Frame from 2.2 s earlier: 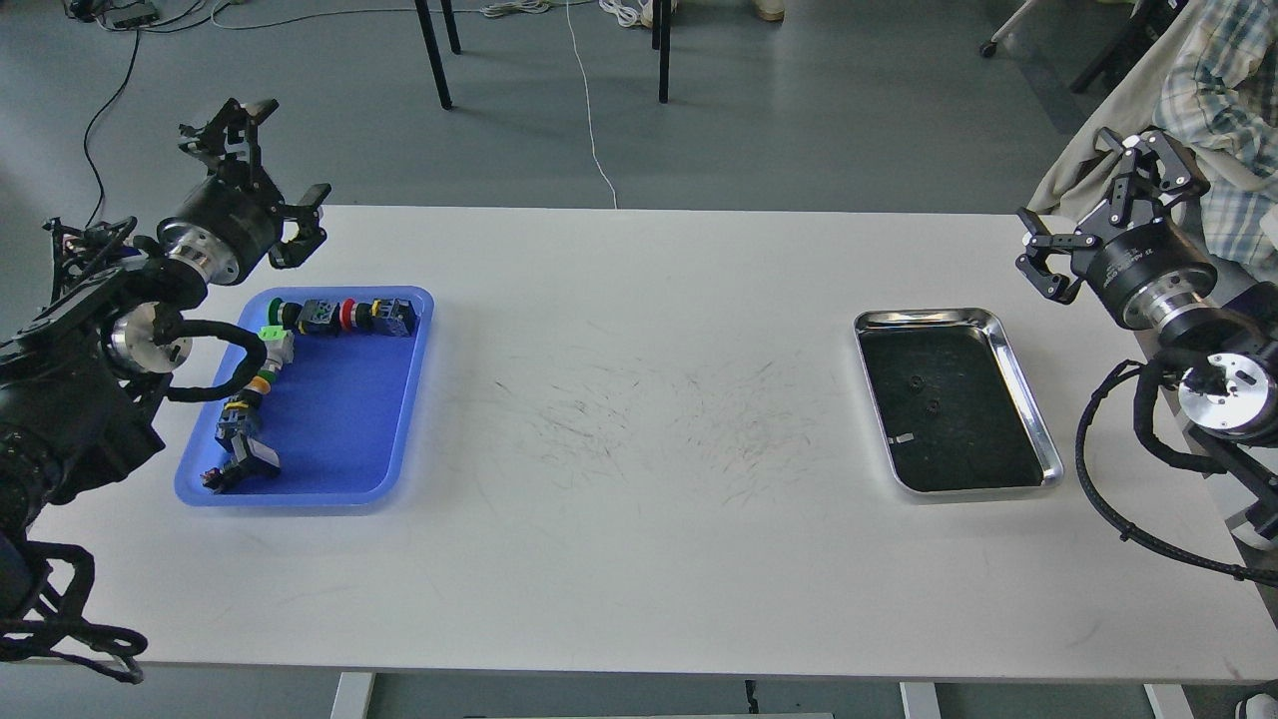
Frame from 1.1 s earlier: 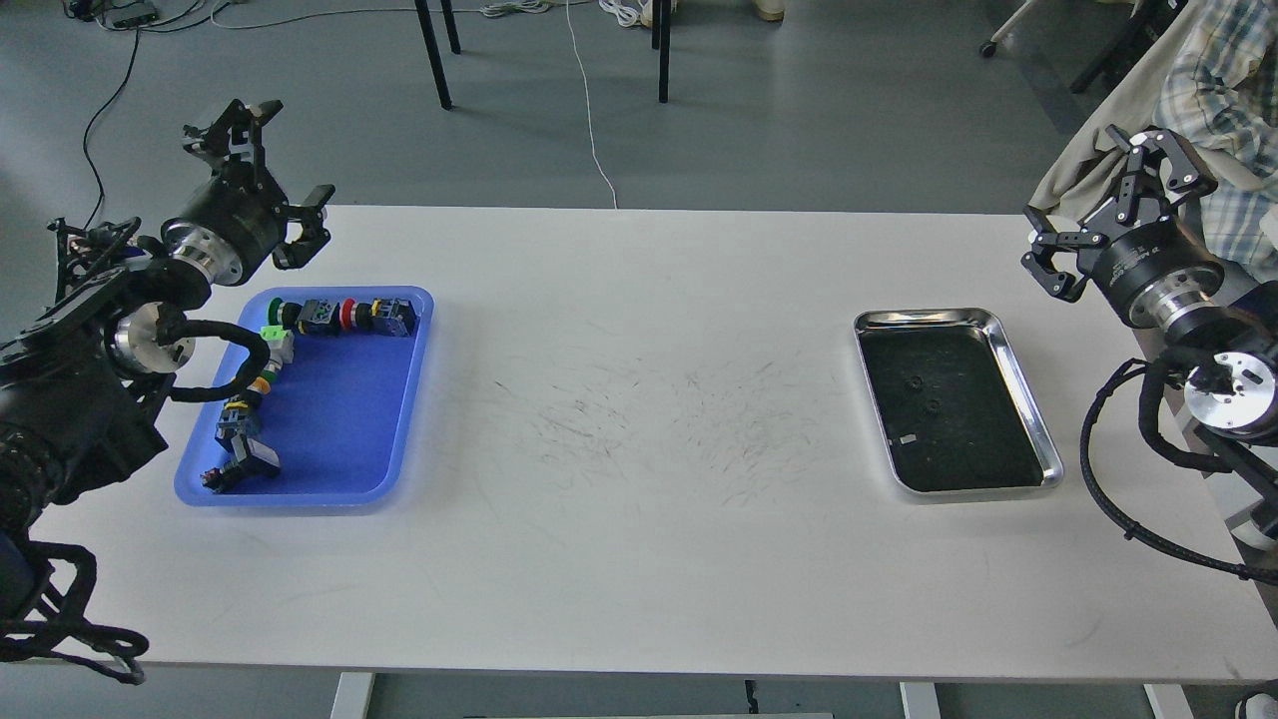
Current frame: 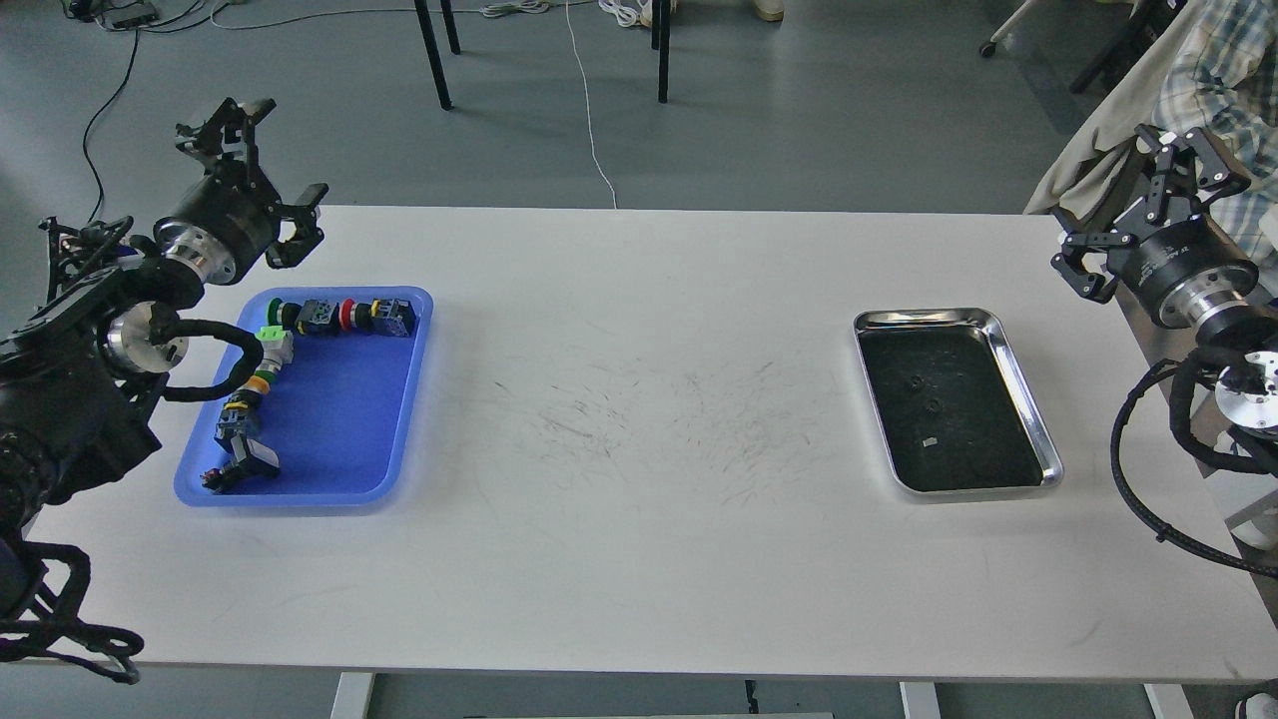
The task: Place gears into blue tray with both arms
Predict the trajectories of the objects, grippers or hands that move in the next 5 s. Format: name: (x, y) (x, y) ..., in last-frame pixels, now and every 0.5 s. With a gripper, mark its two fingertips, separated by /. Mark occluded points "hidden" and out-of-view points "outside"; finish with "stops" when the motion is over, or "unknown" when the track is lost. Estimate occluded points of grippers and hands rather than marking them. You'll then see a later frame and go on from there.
robot's left gripper: (268, 107)/(320, 183) (248, 95)/(302, 172) (240, 95)/(295, 172) (238, 90)/(294, 167) (209, 83)/(268, 162) (193, 78)/(254, 156) stops
robot's right gripper: (1152, 134)/(1074, 209) (1148, 117)/(1120, 206) (1091, 150)/(1106, 221) (1009, 249)/(1065, 283) (943, 317)/(1011, 317) (913, 350)/(975, 344) (897, 375)/(952, 366) (900, 383)/(946, 374) (904, 387)/(947, 378) (893, 396)/(935, 387) (901, 397)/(929, 391)

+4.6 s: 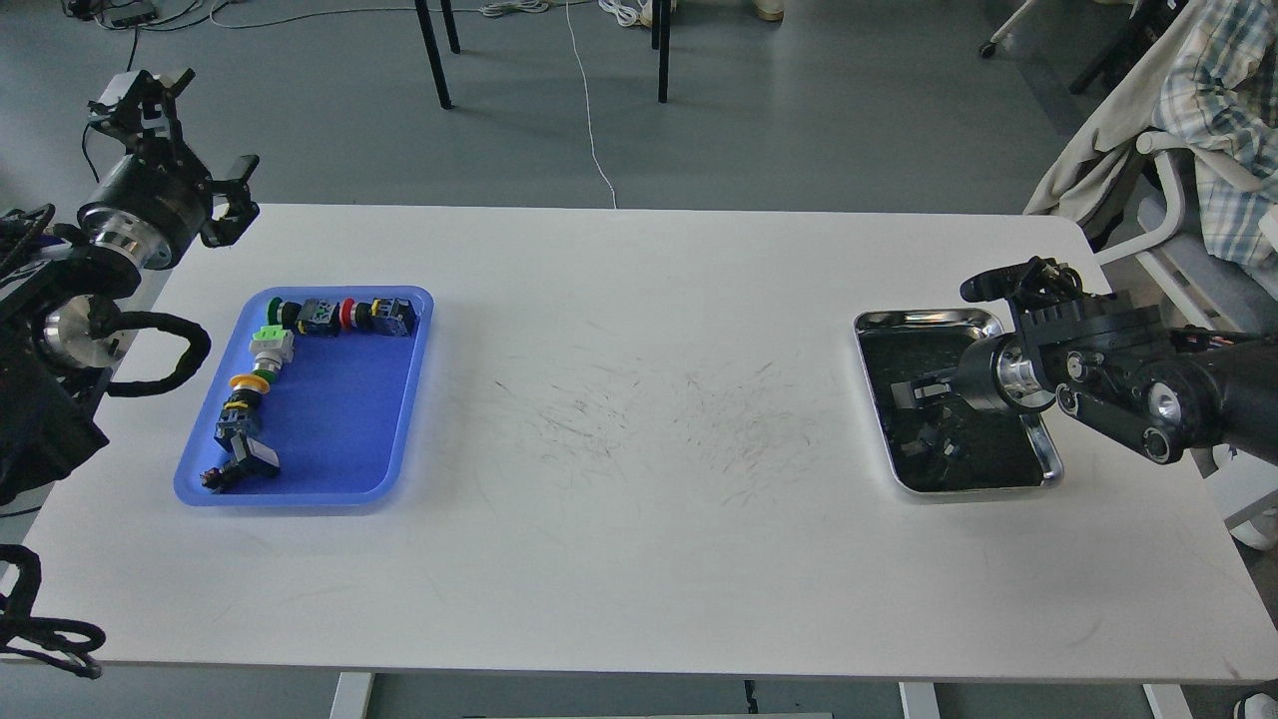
small black gear: hidden (907, 385) (907, 385) (908, 384) (902, 362) (846, 307) (706, 259) (603, 288) (600, 340) (612, 387) (611, 414)
robot's left gripper: (188, 78)/(252, 156) (189, 79)/(252, 156) (189, 79)/(252, 156) (190, 80)/(253, 157) (194, 81)/(257, 158) (183, 77)/(246, 155) (149, 70)/(216, 149) (116, 62)/(186, 143) (95, 58)/(167, 140) (61, 52)/(136, 135) (50, 50)/(127, 134)
robot's right gripper: (901, 397)/(937, 389) (902, 396)/(928, 390) (914, 395)/(923, 393) (918, 396)/(922, 395) (920, 385)/(921, 385) (865, 301)/(866, 301) (733, 253)/(734, 253) (572, 291)/(573, 291) (613, 345)/(613, 345) (620, 389)/(621, 388) (611, 438)/(611, 438)

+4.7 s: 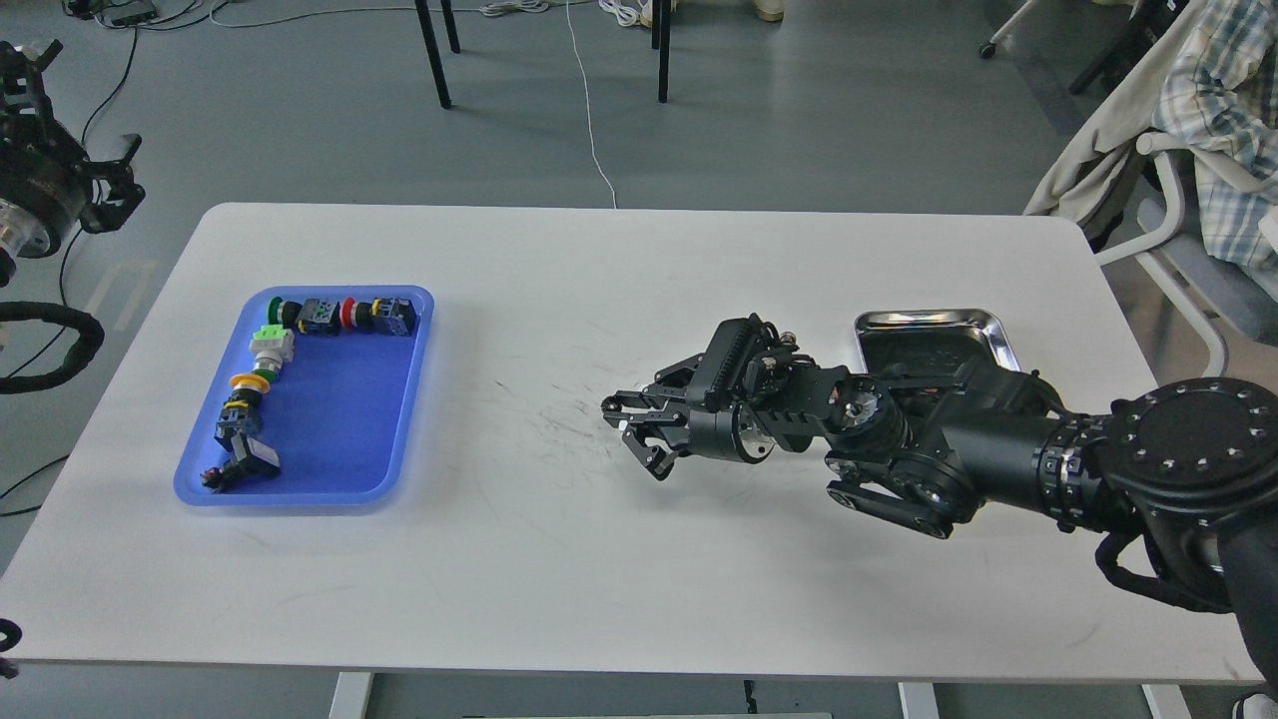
small black gear: (609, 407) (612, 419) (616, 430) stops
robot's left gripper: (55, 51)/(131, 135) (44, 48)/(122, 132) (29, 43)/(108, 128) (14, 37)/(95, 124) (30, 46)/(107, 132) (53, 57)/(124, 142) (148, 47)/(197, 136) (311, 92)/(332, 182) (430, 206)/(412, 266) (476, 243)/(450, 289) (510, 238)/(477, 272)
robot's right gripper: (618, 416)/(619, 415) (612, 450)/(612, 449) (622, 456)/(631, 439) (620, 451)/(640, 413) (603, 334)/(644, 297) (625, 224)/(682, 209) (812, 142)/(868, 160) (959, 165)/(1002, 205) (1063, 227)/(1081, 287) (1123, 224)/(1117, 293) (1170, 169)/(1139, 244)

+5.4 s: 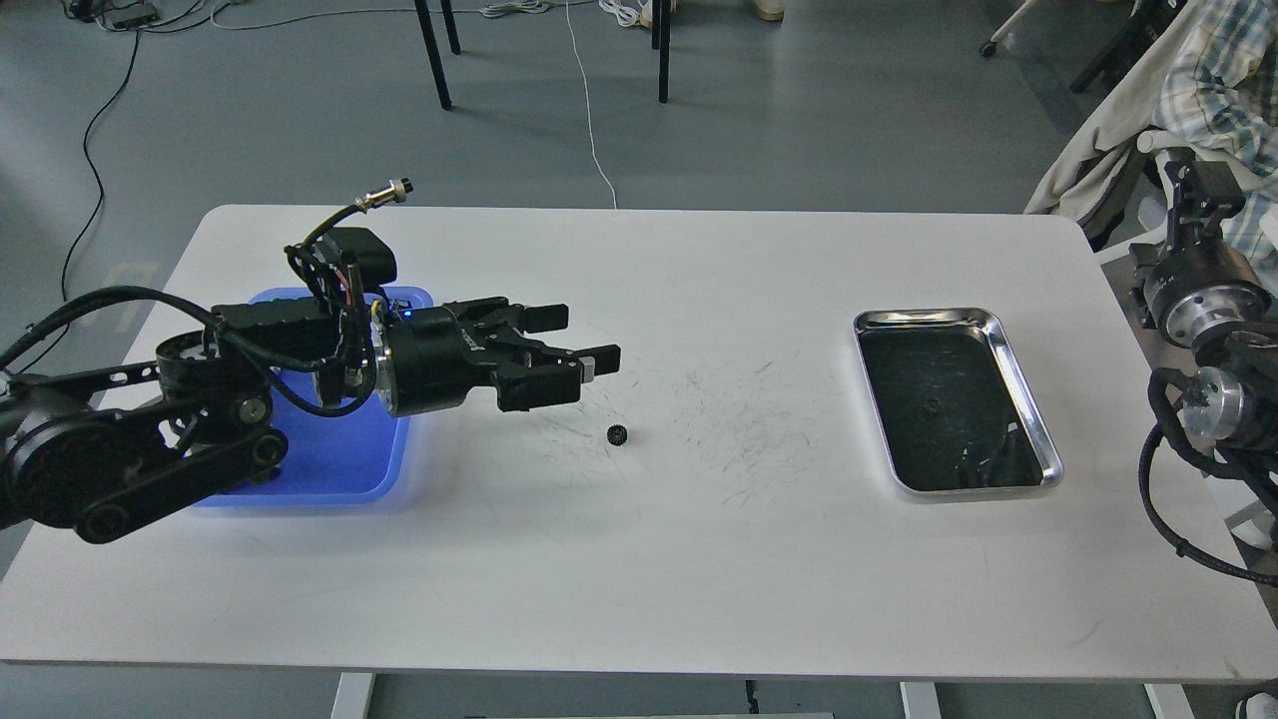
small black gear: (619, 435) (619, 435) hidden hidden (619, 435) (619, 435) (619, 435) (616, 432) (615, 429) (604, 429) (506, 378)
robot's left gripper: (618, 350)/(571, 316) (650, 376)/(605, 334) (660, 410)/(624, 351) (655, 428)/(626, 369) (656, 434)/(634, 390) (652, 441)/(630, 398) (642, 445)/(624, 411) (633, 440)/(619, 414) (630, 438)/(622, 423) (617, 443)/(614, 436) (551, 357)/(547, 351)

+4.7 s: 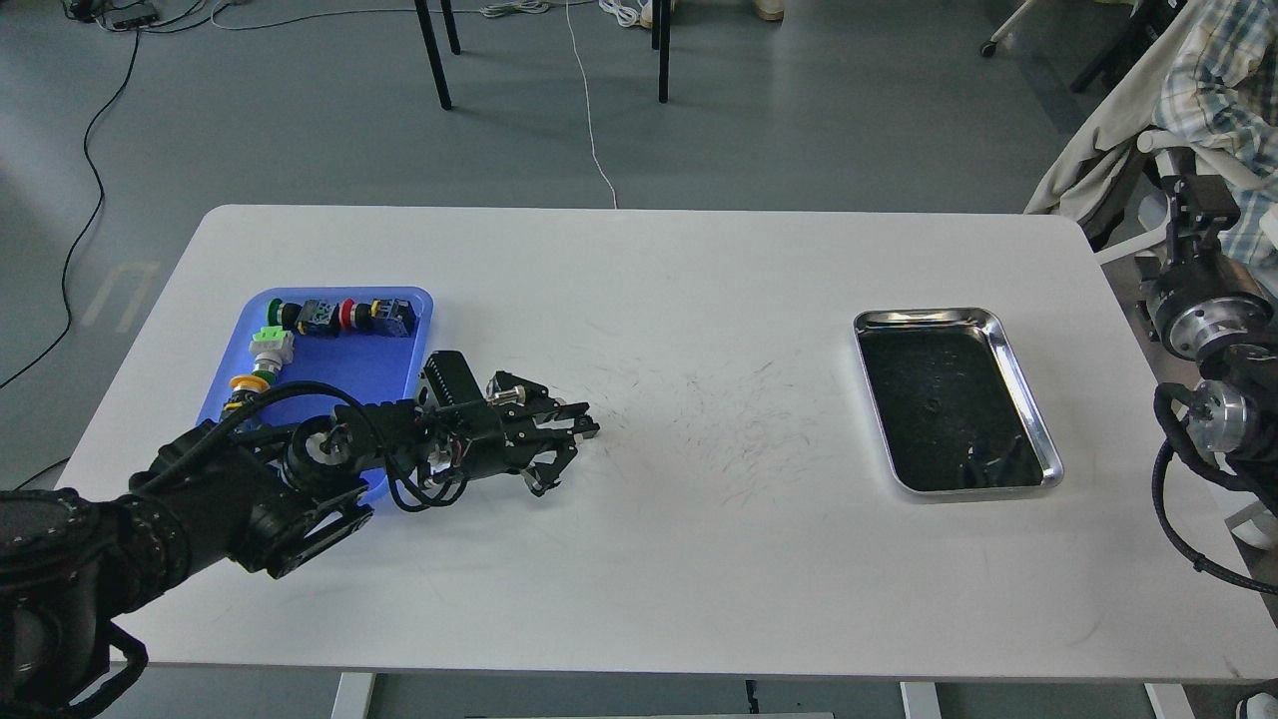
small black gear: (585, 421) (446, 346) (356, 317) (339, 341) (343, 361) stops
robot's left gripper: (599, 428)/(595, 422) (482, 309)/(478, 303) (352, 319)/(347, 315) (349, 347)/(344, 342) (361, 362)/(346, 350) (356, 355)/(329, 336) (282, 284)/(229, 269) (201, 185)/(149, 208) (168, 129)/(163, 190) (170, 126)/(176, 198) (158, 91)/(204, 171)
robot's right gripper: (1179, 181)/(1151, 255) (1170, 183)/(1142, 256) (1174, 179)/(1146, 253) (1181, 181)/(1152, 255) (1181, 186)/(1153, 260) (1180, 186)/(1152, 260) (1179, 191)/(1152, 264) (1189, 183)/(1168, 257) (1153, 179)/(1146, 250) (1115, 176)/(1119, 243) (1033, 236)/(1069, 281)

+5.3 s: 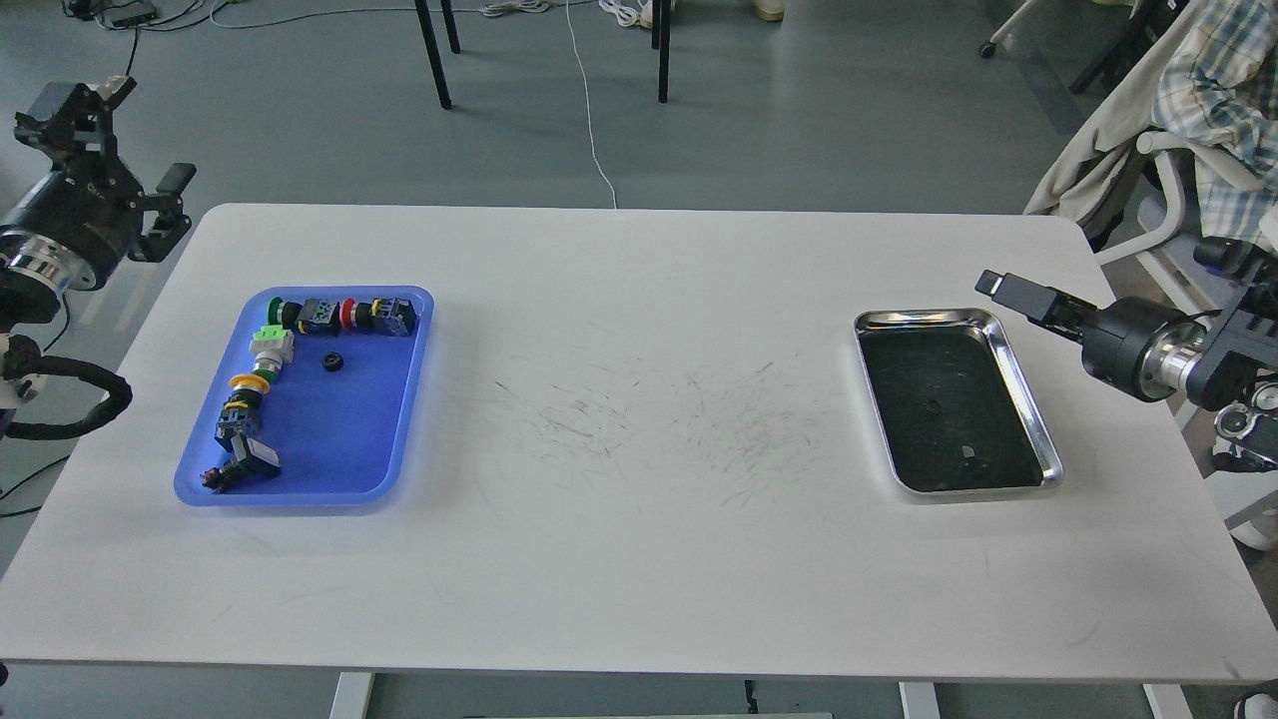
robot's left gripper: (125, 84)/(185, 163) (95, 63)/(168, 142) (75, 58)/(154, 136) (75, 59)/(154, 137) (74, 60)/(153, 138) (73, 59)/(152, 138) (70, 63)/(149, 141) stops
robot's right gripper: (987, 284)/(1039, 309) (939, 364)/(1000, 359) (926, 392)/(984, 382) (923, 410)/(969, 397) (915, 408)/(960, 394) (908, 413)/(950, 399) (922, 432)/(946, 422) (928, 433)/(939, 428) (929, 408)/(946, 400) (925, 391)/(964, 372) (909, 399)/(948, 376)

